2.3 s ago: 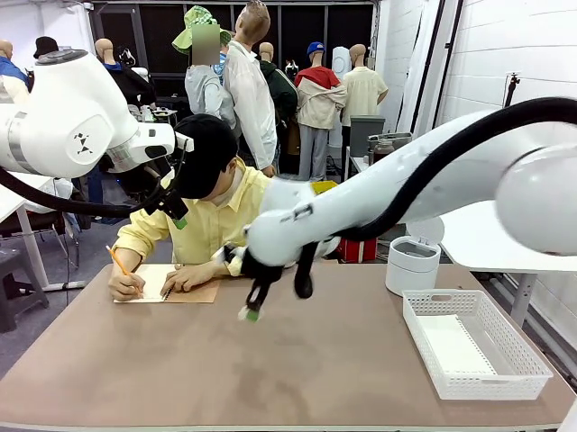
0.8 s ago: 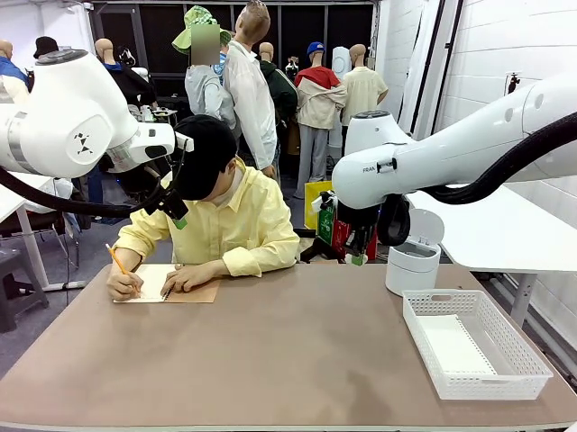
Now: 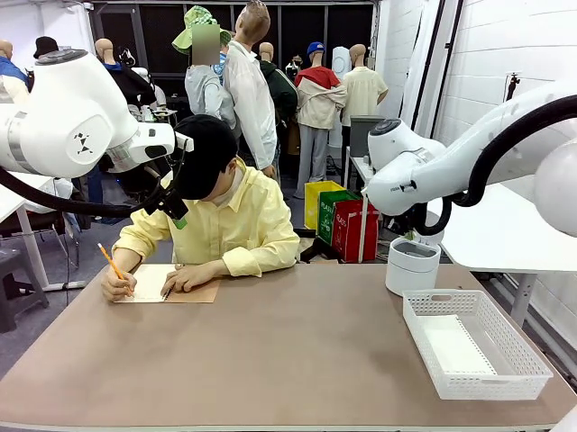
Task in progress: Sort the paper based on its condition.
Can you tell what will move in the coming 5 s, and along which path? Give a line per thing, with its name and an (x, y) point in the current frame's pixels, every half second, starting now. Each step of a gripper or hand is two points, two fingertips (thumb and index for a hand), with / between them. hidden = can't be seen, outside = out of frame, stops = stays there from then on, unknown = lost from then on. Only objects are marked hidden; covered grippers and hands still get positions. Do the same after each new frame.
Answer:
hand on the left: (129, 284)/(129, 293) (132, 285)/(131, 294) (130, 284)/(129, 293) (129, 284)/(128, 293) (127, 285)/(125, 293) (122, 285)/(121, 294) (121, 286)/(120, 294) (120, 286)/(118, 294) stops
robot's right gripper: (412, 236)/(410, 238) (417, 240)/(415, 242) (420, 240)/(417, 243) (425, 236)/(413, 246) (421, 233)/(409, 243) (420, 227)/(400, 244) (420, 226)/(398, 245) (421, 226)/(398, 245) (421, 226)/(398, 245) (417, 223)/(392, 240) (398, 224)/(373, 238)

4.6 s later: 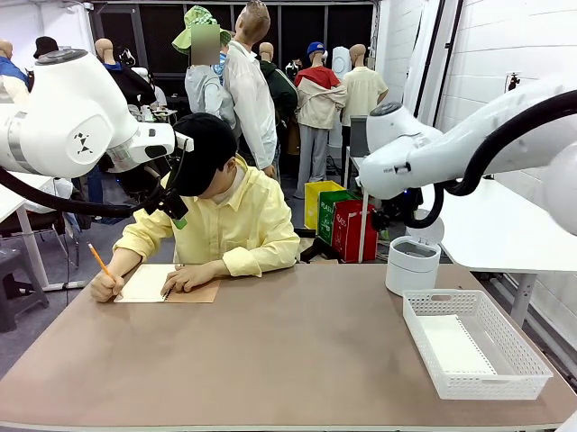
orange pencil: (106, 271) (117, 272) (127, 273) (138, 274) (187, 280) (235, 286) stops
white notebook page: (150, 283) (150, 283) (150, 283) (150, 283) (150, 283) (150, 283) (149, 282) (149, 282) (154, 277) (162, 270) (171, 262)
hand on the left: (115, 285)/(113, 294) (119, 281)/(117, 290) (123, 277)/(121, 286) (126, 274)/(125, 282) (141, 281)/(138, 290) (155, 289)/(150, 298) (157, 292)/(151, 298) (156, 293)/(149, 297) (162, 286)/(153, 298) (177, 273)/(169, 282) (192, 260)/(184, 265)
hand on the right: (175, 267)/(162, 293) (175, 266)/(163, 292) (175, 266)/(163, 292) (175, 265)/(163, 292) (205, 274)/(202, 290) (235, 283)/(241, 288) (212, 282)/(215, 291) (177, 277)/(172, 295) stops
robot's right gripper: (413, 221)/(388, 237) (395, 225)/(371, 239) (390, 227)/(367, 242) (385, 225)/(361, 239) (355, 216)/(329, 225) (345, 206)/(319, 218) stops

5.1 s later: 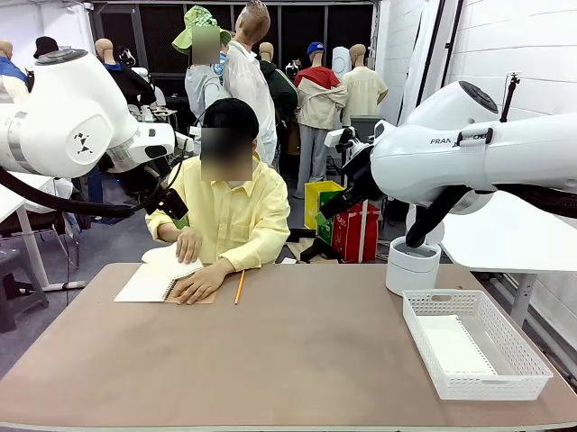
white notebook page: (172, 261) (187, 244) (207, 235) (212, 239) (214, 241) (227, 239) (227, 239) (226, 243) (217, 244) (210, 238) hidden
hand on the left: (195, 257)/(188, 262) (212, 235)/(207, 241) (219, 216)/(217, 223) (211, 221)/(209, 228) (216, 222)/(218, 230) (215, 225)/(217, 234) (220, 227)/(219, 235) (216, 239)/(221, 247) (213, 236)/(218, 253) (212, 231)/(216, 243) (206, 229)/(210, 240)
hand on the right: (179, 281)/(173, 296) (179, 281)/(173, 296) (179, 281)/(173, 296) (211, 233)/(200, 244) (229, 248)/(223, 252) (238, 244)/(233, 247) (237, 247)/(231, 253) (231, 239)/(222, 247) (223, 232)/(211, 239) (212, 228)/(200, 235) (207, 224)/(189, 234)

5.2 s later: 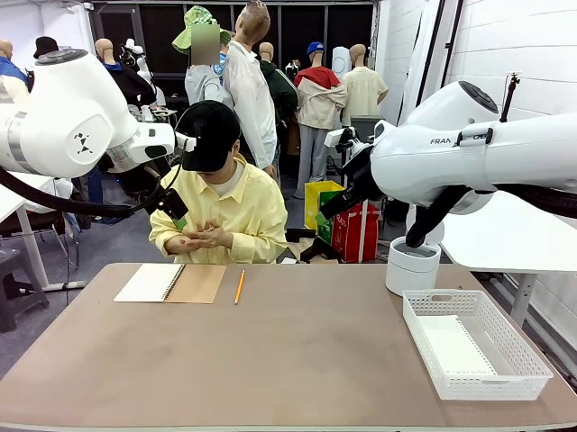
white notebook page: hidden hidden hidden hidden hidden (214, 230) (238, 268) (253, 301) (252, 329) (252, 351) (252, 351)
hand on the left: (202, 229)/(207, 241) (198, 228)/(205, 245) (196, 223)/(204, 237) (193, 219)/(204, 230) (189, 220)/(197, 229) (185, 231)/(181, 240) (185, 239)/(183, 250) (184, 242)/(184, 255) (183, 241)/(183, 255) (180, 239)/(181, 253) (174, 235)/(182, 245)
hand on the right: (206, 223)/(185, 234) (198, 220)/(188, 222) (196, 219)/(182, 226) (194, 219)/(177, 231) (199, 220)/(182, 232) (215, 224)/(202, 229) (232, 263)/(231, 271) (244, 278)/(249, 287) (249, 256)/(251, 266) (252, 238)/(252, 248) outside

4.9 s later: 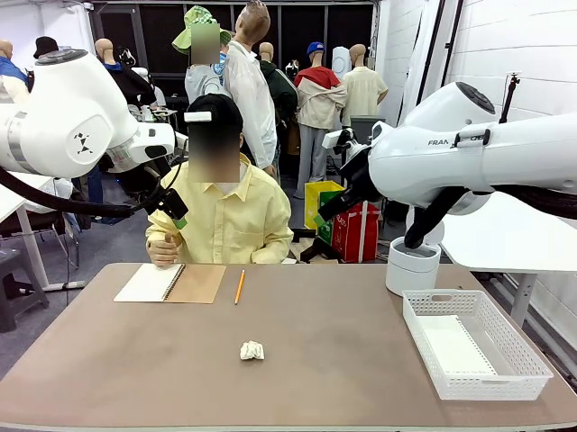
hand on the left: (170, 236)/(179, 247) (192, 229)/(194, 239) outside outside outside outside outside outside outside outside outside
robot's right gripper: (342, 210)/(317, 222) (308, 230)/(289, 251) (299, 250)/(283, 275) (297, 251)/(281, 275) (280, 282)/(268, 308) (264, 314)/(255, 339) (264, 314)/(255, 340) (261, 321)/(254, 346) (255, 329)/(251, 355) (256, 334)/(252, 359) (256, 337)/(252, 361)

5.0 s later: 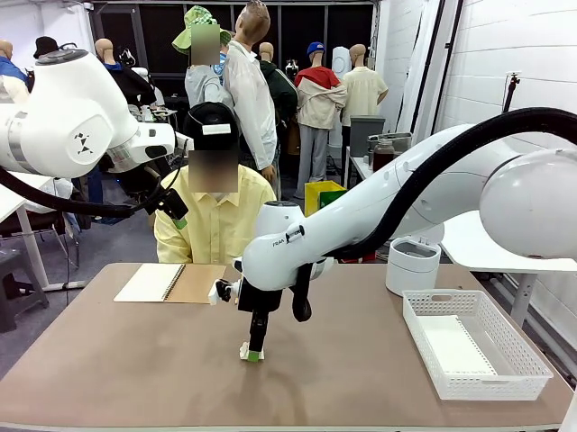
white notebook page: (252, 351) (252, 351) (251, 351) (250, 350) (250, 348) (250, 344) (289, 299) (326, 266) (333, 264) (349, 253) (371, 247)
robot's right gripper: (256, 337)/(252, 361) (256, 340)/(252, 363) (257, 341)/(253, 364) (256, 344)/(252, 360) (255, 346)/(252, 357) (255, 344)/(252, 354) (284, 303)/(277, 311) (339, 267)/(330, 273) (343, 267)/(333, 272) (352, 260)/(341, 264) (400, 238)/(387, 240)

